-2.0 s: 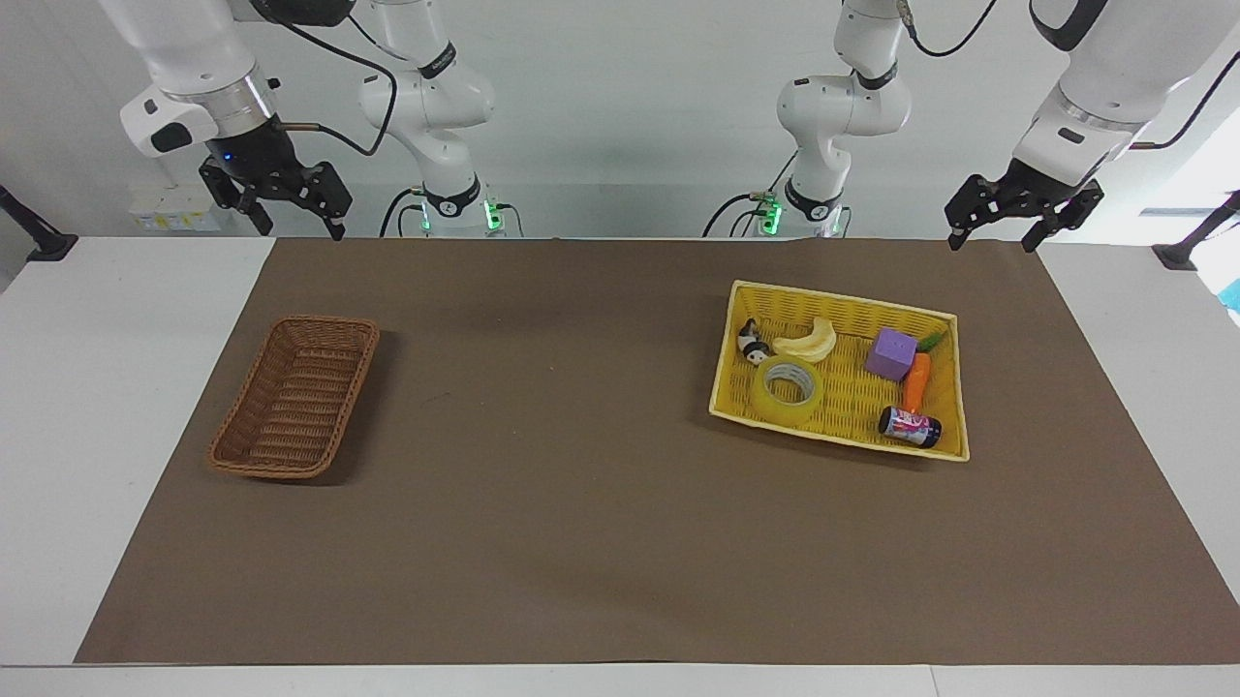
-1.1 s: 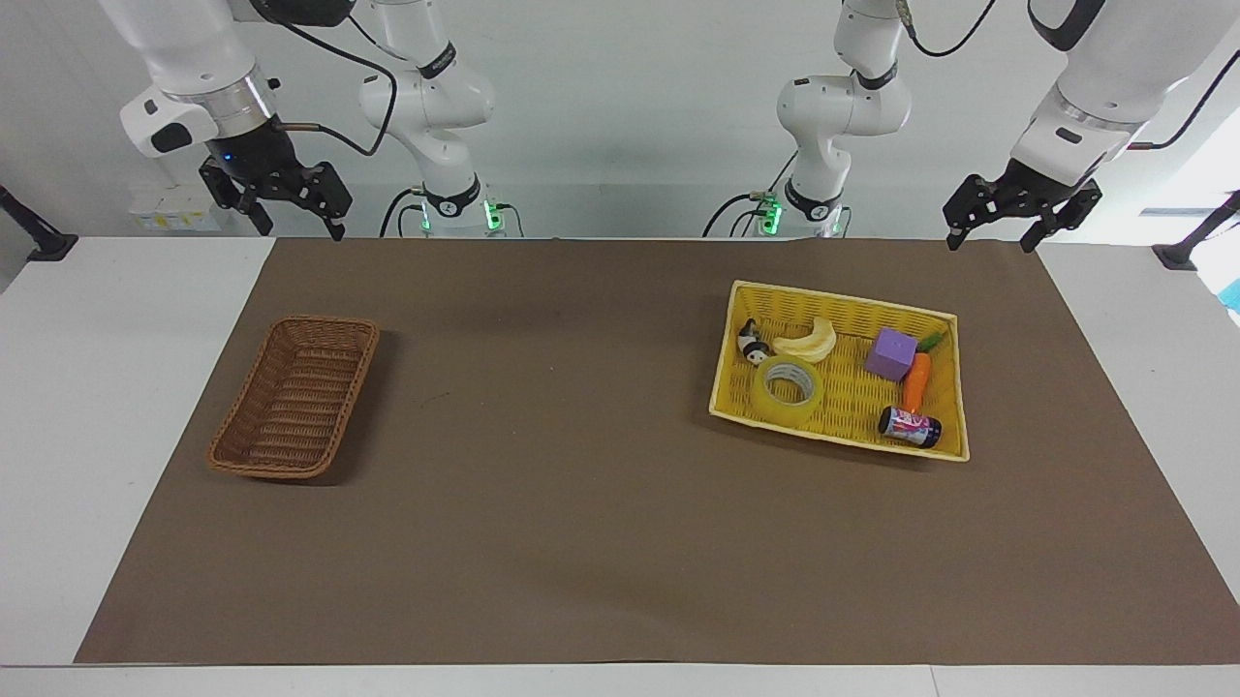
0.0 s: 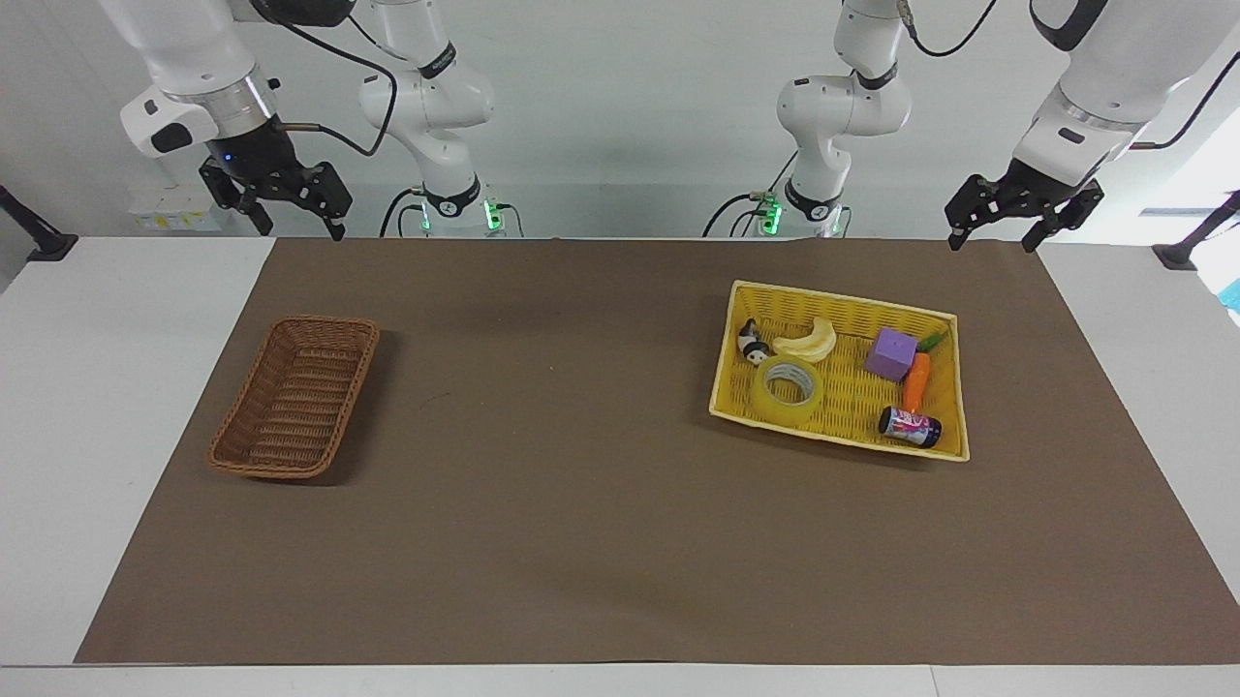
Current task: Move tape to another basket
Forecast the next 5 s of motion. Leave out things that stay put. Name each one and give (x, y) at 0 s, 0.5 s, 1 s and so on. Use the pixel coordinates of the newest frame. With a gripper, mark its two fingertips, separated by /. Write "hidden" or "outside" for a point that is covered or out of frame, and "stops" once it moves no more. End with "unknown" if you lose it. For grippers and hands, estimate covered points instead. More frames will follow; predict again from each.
yellow tape roll: (787, 389) (787, 389) (787, 389) (787, 389) (787, 389) (787, 389) (787, 389) (785, 389) (779, 388) (772, 368) (785, 360)
robot's left gripper: (958, 245)/(1026, 246) (958, 245)/(1026, 246) (958, 245)/(1027, 246) (959, 242)/(1028, 243) (951, 255)/(1018, 256) (907, 303)/(971, 307) (862, 331)/(922, 338) (786, 373)/(838, 384) (782, 383)/(813, 391) (792, 375)/(804, 378) (810, 367)/(823, 370)
robot's right gripper: (270, 230)/(338, 235) (270, 230)/(338, 235) (270, 230)/(338, 235) (270, 230)/(338, 235) (270, 230)/(338, 235) (270, 230)/(338, 235) (270, 230)/(338, 235) (271, 230)/(338, 235) (271, 231)/(339, 236) (271, 231)/(339, 236) (311, 234)/(374, 230)

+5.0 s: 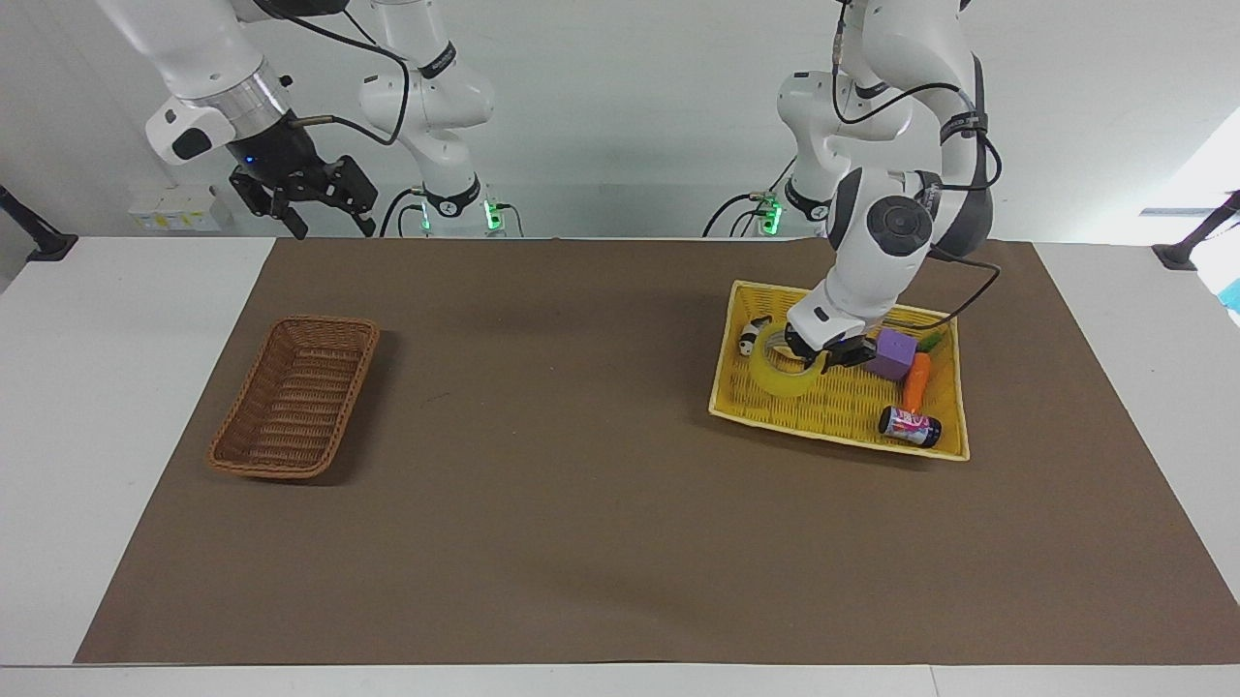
yellow tape roll: (785, 360) (774, 357) (707, 336) (634, 307) (610, 289) (606, 278) (603, 273) (600, 273) (584, 279) (479, 272) (353, 291)
robot's left gripper: (809, 368)/(822, 370) (804, 368)/(818, 370) (735, 345)/(749, 348) (650, 312)/(663, 316) (632, 300)/(645, 305) (628, 285)/(641, 290) (628, 282)/(641, 288) (624, 282)/(637, 287) (614, 258)/(655, 277) (633, 255)/(688, 279) (727, 300)/(787, 313)
robot's right gripper: (309, 234)/(372, 231) (415, 221)/(477, 214) (502, 237)/(557, 221) (560, 256)/(612, 238) (561, 263)/(612, 242) (554, 267)/(603, 245) (553, 268)/(599, 247) (569, 262)/(597, 249) (560, 270)/(587, 258) (456, 262)/(480, 250) (312, 272)/(330, 265)

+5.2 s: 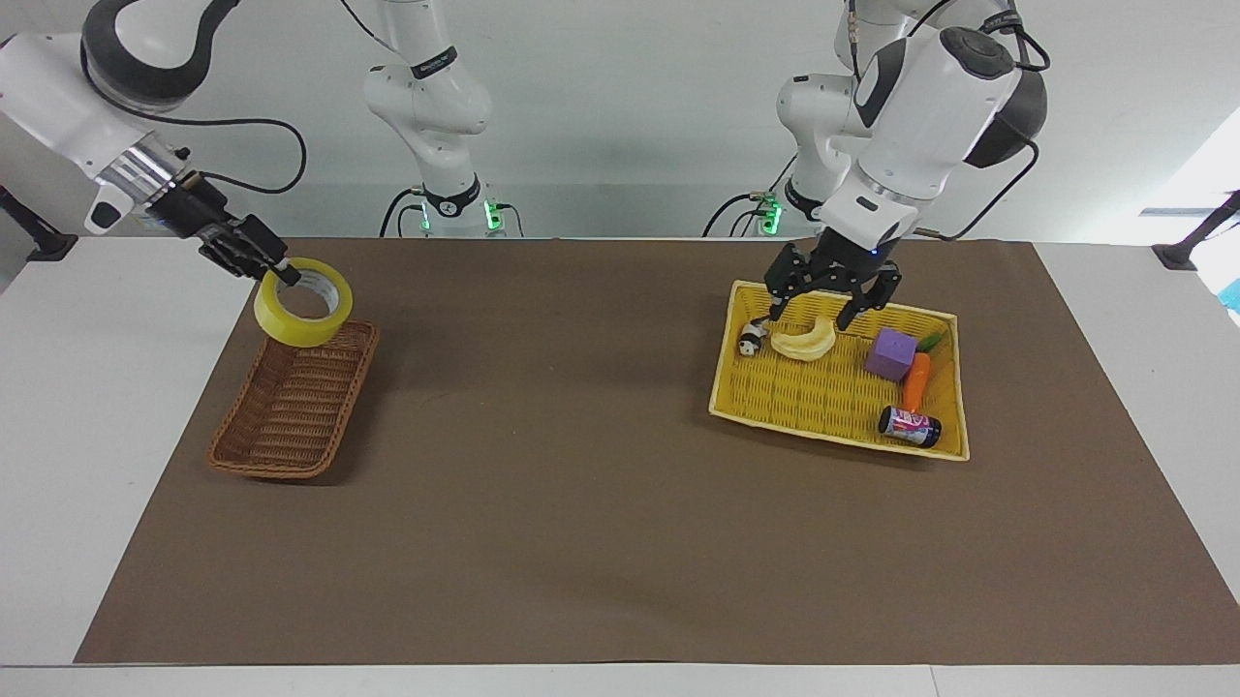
yellow tape roll: (304, 302) (293, 341) (296, 364) (296, 376) stops
robot's left gripper: (773, 316)/(835, 325) (881, 317)/(942, 323) (966, 264)/(1037, 266) stops
robot's right gripper: (284, 288)/(301, 282) (266, 333)/(288, 327) (269, 357)/(292, 350) (264, 368)/(292, 359) (219, 380)/(266, 367) (205, 376)/(269, 368) (247, 330)/(312, 332) (249, 246)/(316, 252) (251, 222)/(320, 230) stops

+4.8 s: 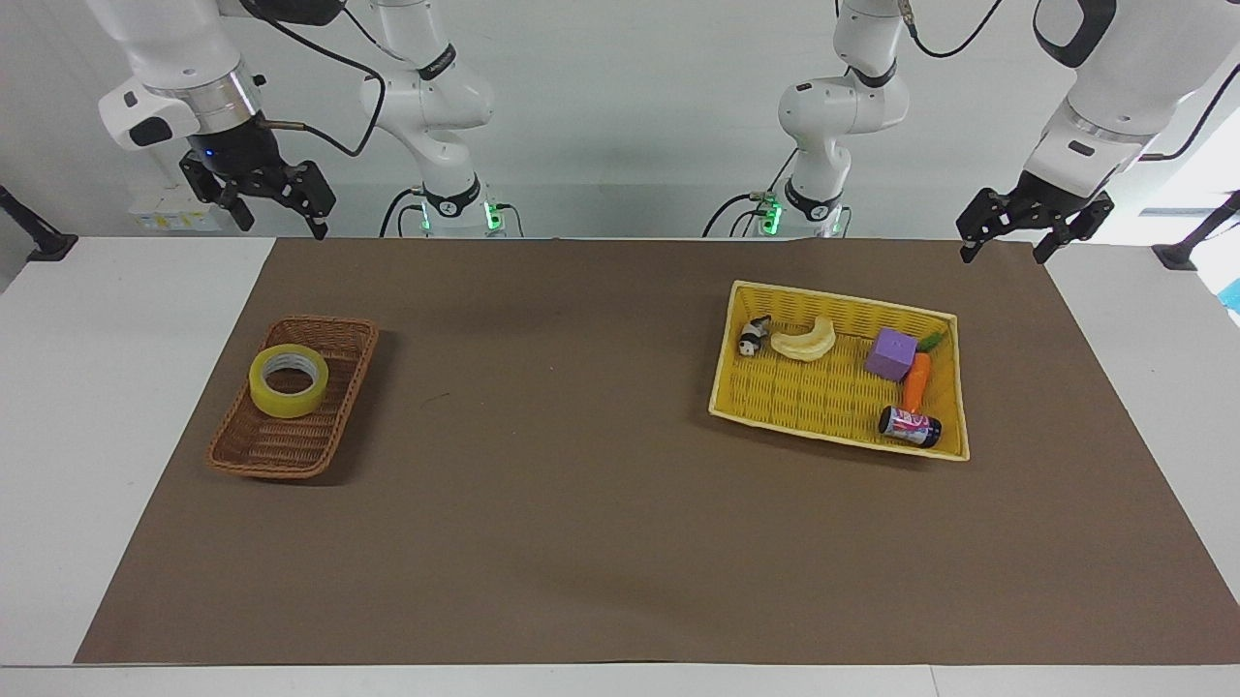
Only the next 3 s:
robot's right gripper: (251, 225)/(320, 234) (262, 229)/(330, 235) (283, 225)/(350, 229) (274, 228)/(342, 233) stops

